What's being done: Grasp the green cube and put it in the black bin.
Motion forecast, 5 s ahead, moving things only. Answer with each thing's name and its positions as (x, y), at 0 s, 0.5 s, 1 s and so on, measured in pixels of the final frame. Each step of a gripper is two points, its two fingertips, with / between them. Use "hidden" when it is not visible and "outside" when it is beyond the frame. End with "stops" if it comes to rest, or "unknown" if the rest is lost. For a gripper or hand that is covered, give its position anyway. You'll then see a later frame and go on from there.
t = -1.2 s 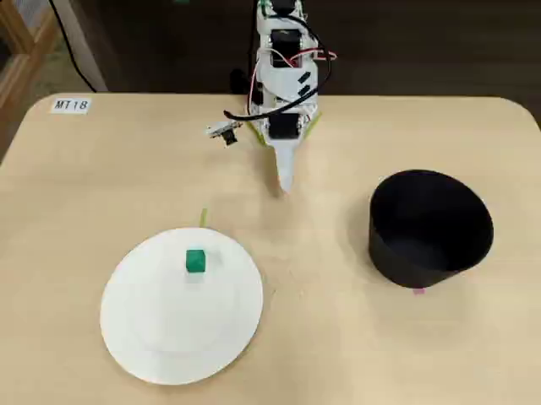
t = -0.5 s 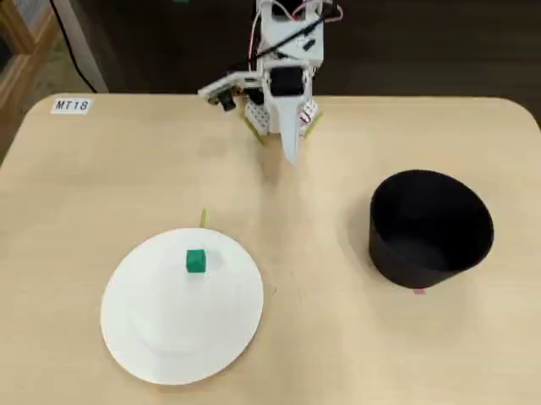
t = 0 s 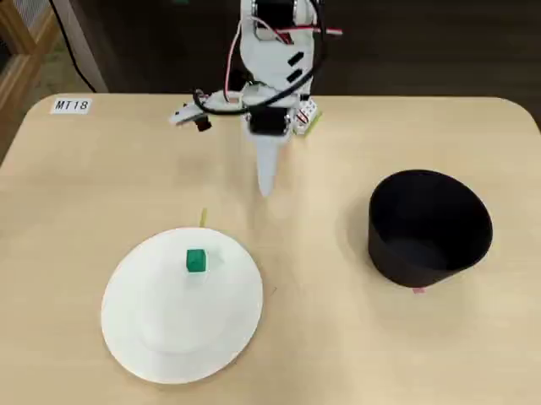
green cube: (195, 261) (195, 261) (195, 261) (195, 261) (195, 261) (195, 261) (195, 261) (196, 261) (194, 264) (190, 269) (206, 235)
white gripper: (265, 196)/(266, 191) (246, 214)/(250, 209) (224, 234)/(236, 232) (199, 233)/(212, 233) (189, 237)/(206, 235) (182, 261)/(216, 256) (179, 264)/(215, 259) (183, 265)/(211, 261) (183, 267)/(207, 262) (178, 271)/(203, 263) (188, 242)/(216, 229)

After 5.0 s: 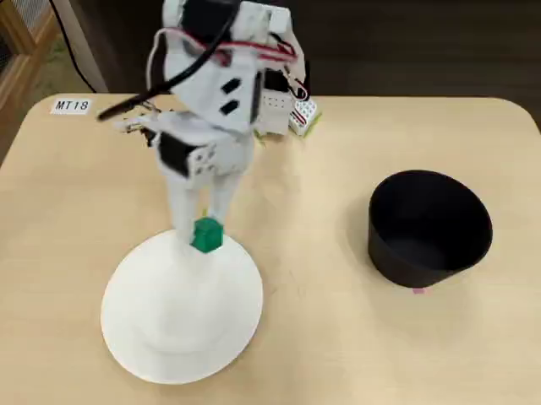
green cube: (206, 235) (385, 186) (450, 177) (431, 212) (412, 249) stops
white gripper: (188, 242)/(216, 229) (392, 196)/(381, 188) (463, 190)/(440, 178) (453, 200)/(435, 188) (422, 194)/(412, 186) (329, 167)/(328, 161) (300, 170)/(299, 165) (297, 178)/(296, 173) stops

